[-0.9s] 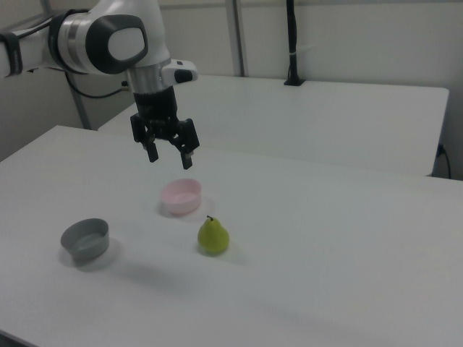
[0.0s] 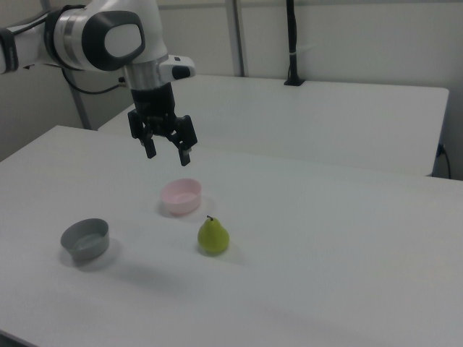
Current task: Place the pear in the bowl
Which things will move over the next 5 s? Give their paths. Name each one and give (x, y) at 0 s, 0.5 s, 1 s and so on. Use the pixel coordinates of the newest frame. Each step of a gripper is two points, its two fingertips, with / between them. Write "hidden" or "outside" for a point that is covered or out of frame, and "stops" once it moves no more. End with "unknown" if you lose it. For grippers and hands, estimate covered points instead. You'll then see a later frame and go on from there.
green pear: (213, 236) (213, 236) (213, 236) (214, 232) (216, 225) (209, 211) (188, 188) (180, 181) (182, 186) (184, 191) (184, 191)
gripper: (185, 164)/(154, 157) (197, 174)/(167, 167) (219, 207)/(188, 202) (229, 235)/(198, 232) (227, 240)/(202, 238) (225, 213)/(200, 211) (201, 188)/(176, 186) (189, 182)/(168, 179) (189, 197)/(169, 194) (191, 181)/(166, 179) (189, 165)/(163, 160)

